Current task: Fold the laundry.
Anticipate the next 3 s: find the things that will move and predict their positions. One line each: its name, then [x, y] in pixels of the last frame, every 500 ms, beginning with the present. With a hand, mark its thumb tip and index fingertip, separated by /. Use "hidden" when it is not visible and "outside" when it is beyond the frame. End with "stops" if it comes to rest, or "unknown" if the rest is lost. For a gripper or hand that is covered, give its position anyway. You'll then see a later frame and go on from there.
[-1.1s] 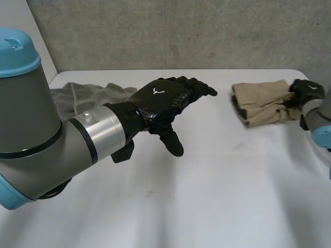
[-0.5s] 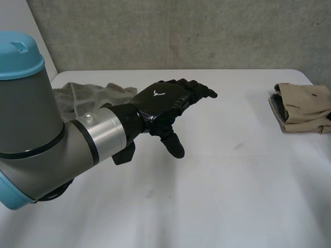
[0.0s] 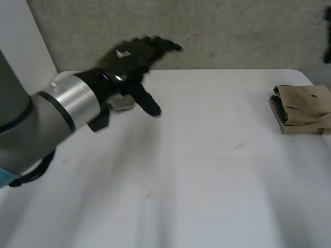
grey towel: [85, 101] [85, 101] [84, 100] [124, 129] [174, 165] stops
left robot hand: [157, 114]/[181, 49] [92, 115]/[106, 75] [100, 108]/[106, 87] [114, 114]/[123, 83] [125, 123]/[138, 76] [111, 137]/[122, 109] [101, 148]/[110, 135]
right robot hand: [325, 61]/[326, 16] [223, 177]/[198, 132] [218, 195]/[191, 148] [230, 188]/[202, 140] [239, 180]/[212, 134] [231, 210]/[200, 170] [223, 233]/[191, 198]

